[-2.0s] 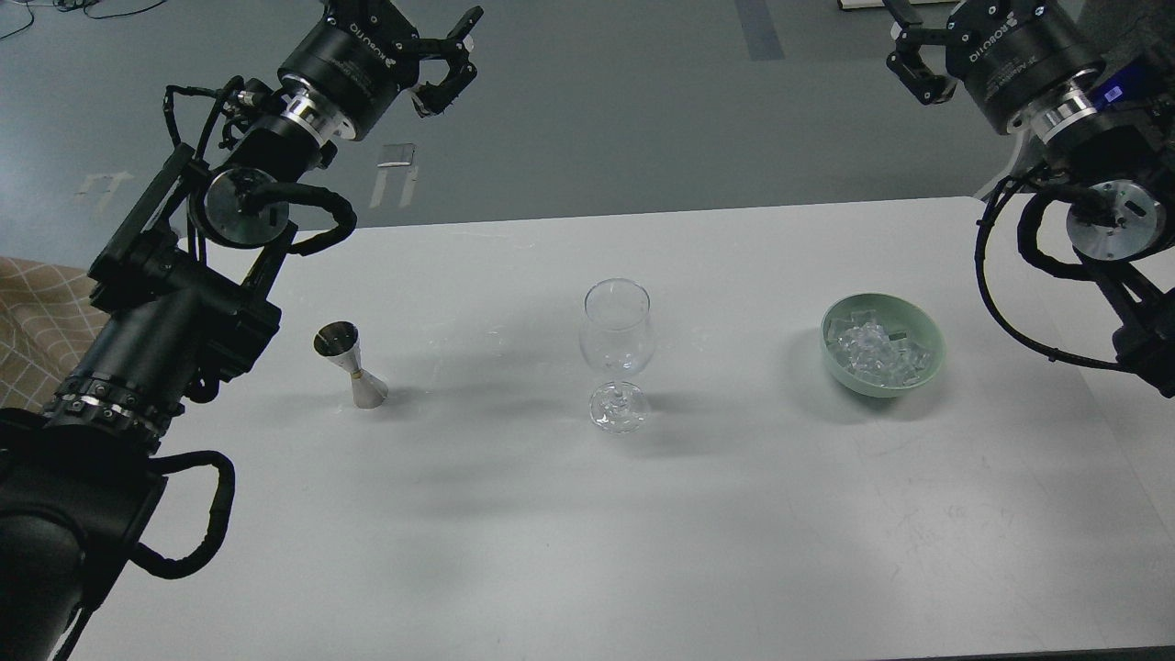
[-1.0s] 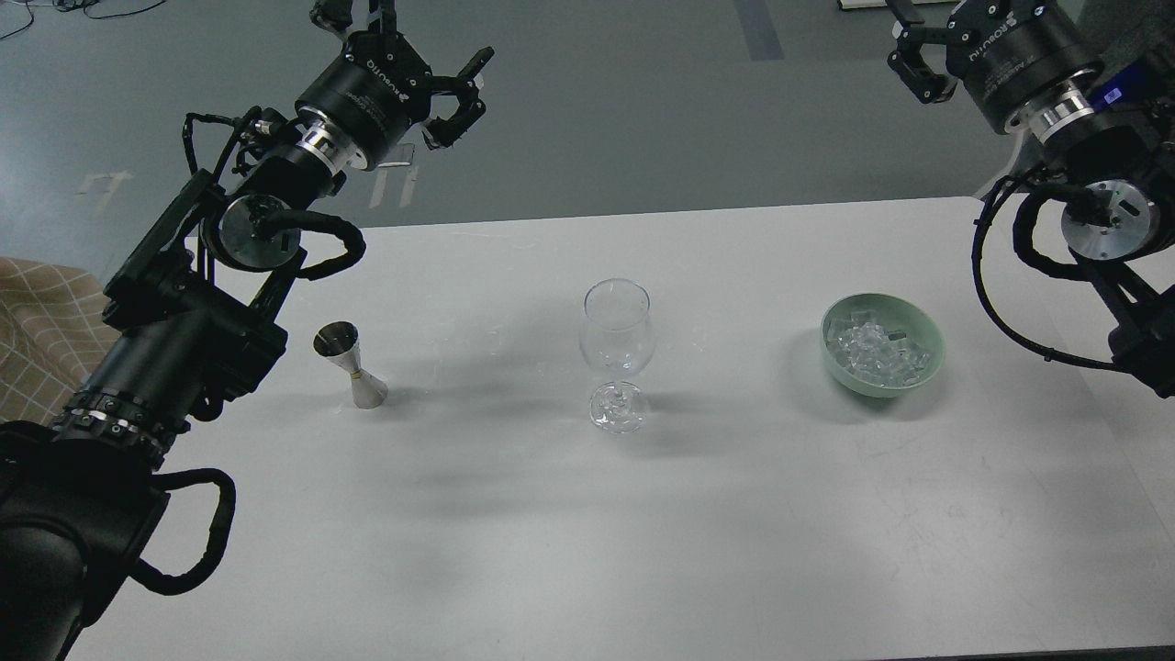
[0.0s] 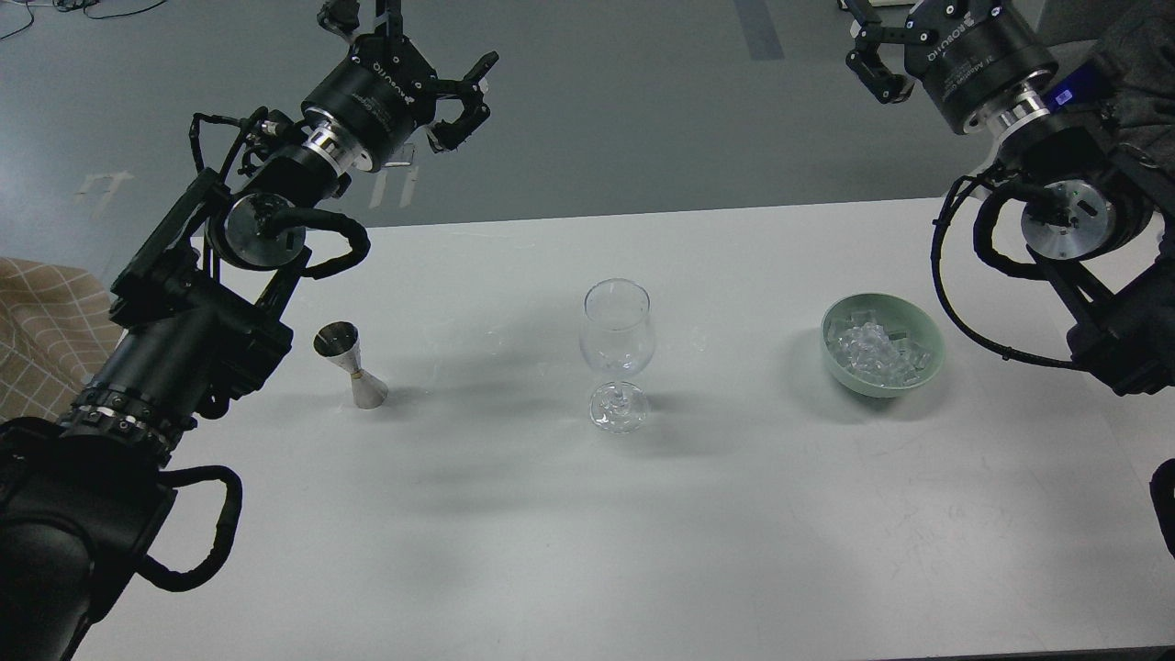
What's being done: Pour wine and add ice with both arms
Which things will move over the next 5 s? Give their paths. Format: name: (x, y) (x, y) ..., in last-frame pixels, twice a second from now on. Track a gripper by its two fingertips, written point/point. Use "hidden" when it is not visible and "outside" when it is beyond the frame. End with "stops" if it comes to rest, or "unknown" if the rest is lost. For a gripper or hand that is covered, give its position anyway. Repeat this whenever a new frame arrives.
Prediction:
robot's left gripper: outside/(488, 49) outside/(497, 44) outside/(484, 28) outside/(420, 38) (213, 92)/(302, 179) (253, 293)/(332, 350) (294, 366)/(365, 410) (271, 365)/(342, 403) (305, 359)/(373, 392) (325, 345)/(391, 377) (337, 327)/(379, 345)
robot's right gripper: outside outside outside outside outside/(845, 10) outside/(849, 16) outside/(847, 50) outside/(850, 60) outside/(860, 64) outside/(869, 73) outside/(869, 77)

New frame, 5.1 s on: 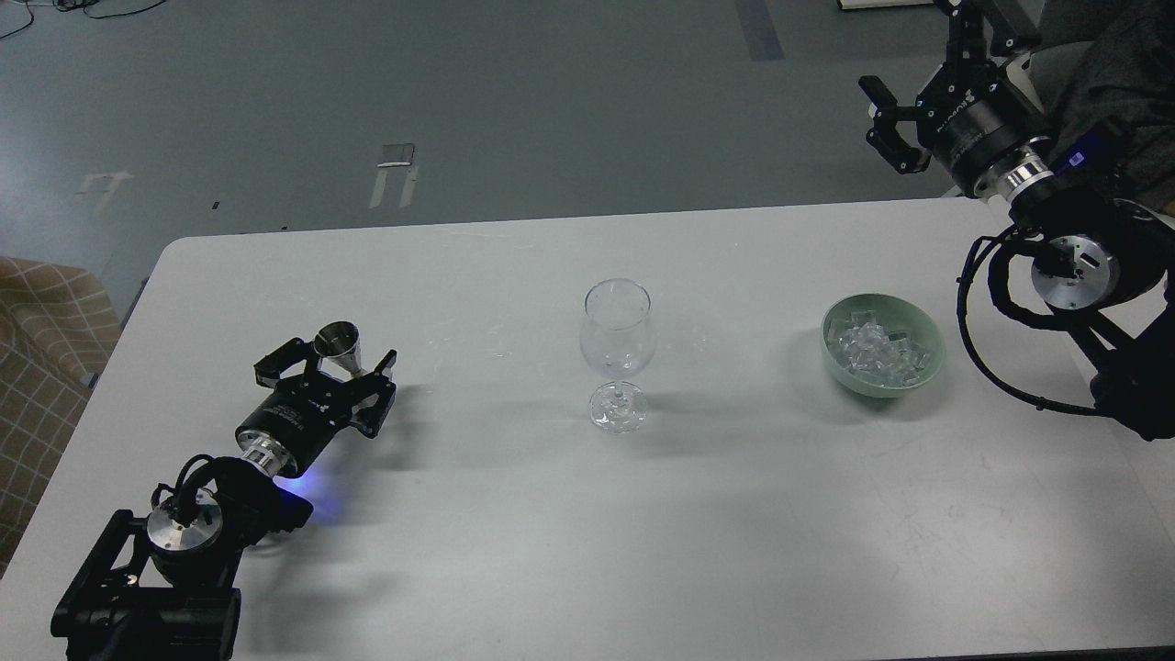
steel jigger: (352, 365) (361, 362) (372, 349) (384, 329) (398, 267) (456, 241) (504, 261) (527, 270) (533, 263) (540, 257) (546, 255)
robot's left gripper: (346, 330)/(385, 348) (368, 336)/(386, 345) (371, 335)/(377, 337) (395, 316)/(395, 316) (411, 256)/(411, 256) (480, 235)/(480, 235) (538, 259)/(538, 259) (543, 256)/(543, 256) (566, 261)/(566, 261) (549, 243)/(549, 243) (555, 239)/(555, 239)
robot's right gripper: outside/(869, 77) outside/(869, 77) outside/(870, 77) outside/(869, 77) (934, 0)/(872, 86) (932, 3)/(870, 89) (935, 17)/(873, 100) stops

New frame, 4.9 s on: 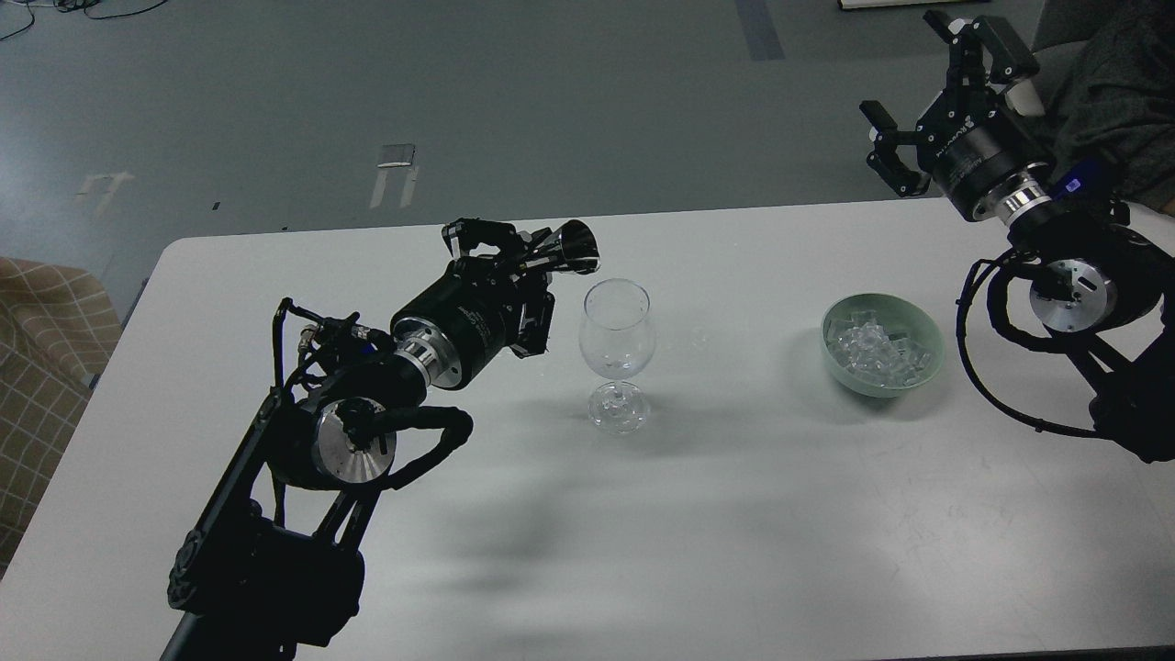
steel jigger: (543, 253) (556, 261) (554, 264) (543, 255) (535, 251) (531, 236) (377, 154) (329, 300) (360, 353) (361, 363) (364, 368)
robot's left gripper: (550, 239)/(550, 239) (559, 241)/(559, 241) (556, 239)/(556, 239) (545, 213)/(545, 213) (535, 213)/(535, 213) (540, 205)/(540, 205) (369, 138)/(370, 139) (336, 284)/(347, 288) (360, 331)/(376, 337) (348, 325)/(385, 339) (348, 324)/(392, 341)

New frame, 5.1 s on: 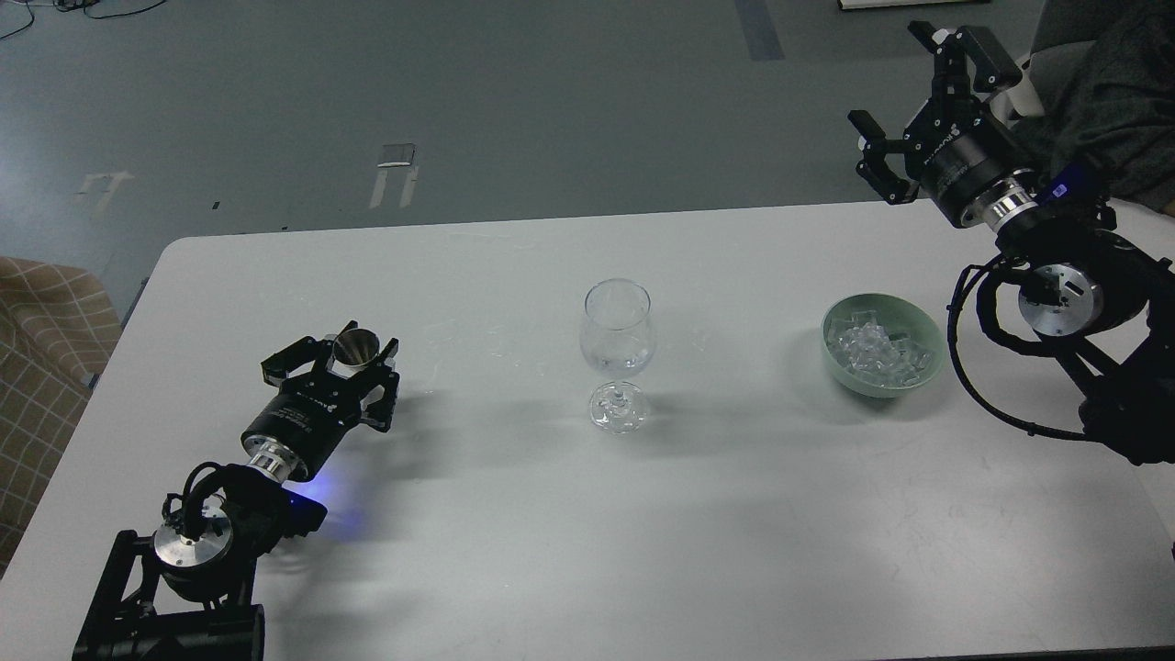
clear ice cube: (854, 338) (854, 338) (854, 338) (854, 338) (854, 338) (854, 338) (854, 338) (851, 340) (847, 343) (865, 328) (915, 278)
robot's left gripper: (344, 323)/(395, 344) (327, 323)/(398, 352) (295, 344)/(367, 372) (256, 377)/(333, 409) (139, 290)/(218, 346) (142, 92)/(224, 170) (158, 58)/(234, 141) (171, 58)/(247, 142) stops
robot's right gripper: (916, 29)/(858, 112) (916, 29)/(857, 111) (917, 28)/(858, 111) (940, 25)/(881, 109) (930, 113)/(940, 172) (904, 257)/(960, 263) (862, 306)/(901, 307) (853, 319)/(889, 318) (833, 336)/(860, 335) (847, 332)/(860, 331) (883, 311)/(883, 311)

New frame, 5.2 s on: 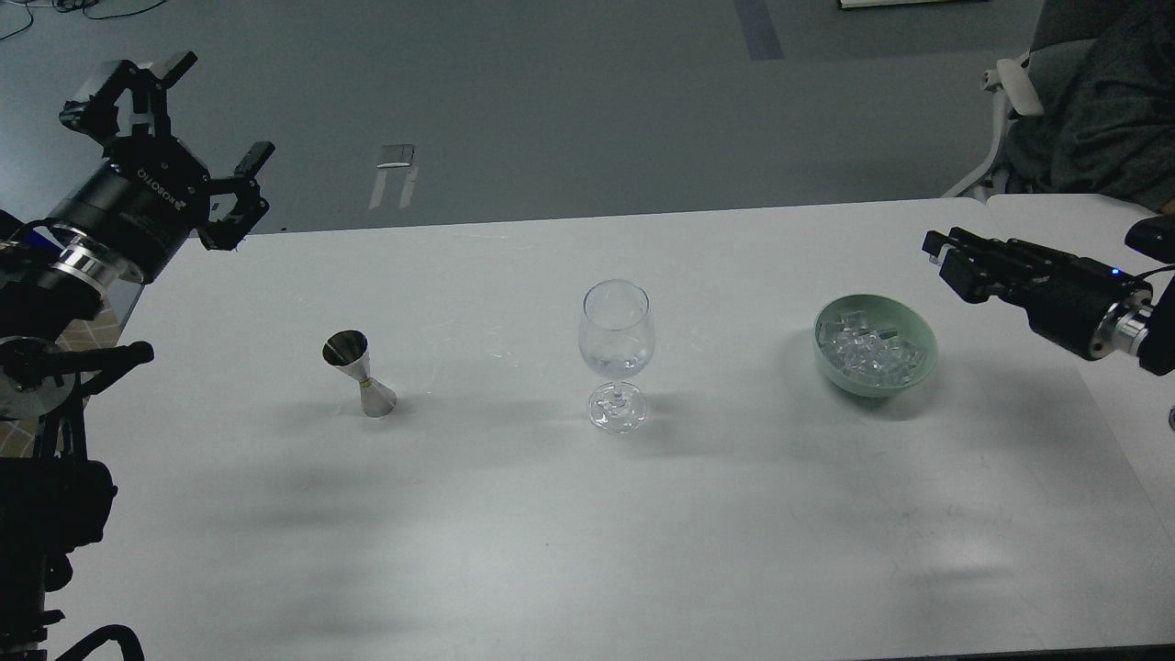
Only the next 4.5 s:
clear ice cube: (936, 257) (821, 148) (675, 191) (605, 293) (607, 301) (612, 323) (616, 346) (619, 360) stops
robot's left gripper: (183, 54)/(260, 138) (184, 48)/(260, 133) (214, 56)/(284, 141) (221, 64)/(289, 149) (233, 69)/(298, 153) (236, 69)/(300, 153) (231, 64)/(296, 149) (225, 59)/(291, 144) (179, 20)/(251, 107) (268, 50)/(325, 128)
robot's right gripper: (937, 243)/(937, 243) (878, 57)/(878, 57) (631, 201)/(631, 201) (604, 280)/(604, 280) (607, 287)/(608, 286) (610, 296)/(624, 276) (603, 295)/(622, 271) (608, 144)/(658, 126) outside/(733, 11) outside/(730, 37)

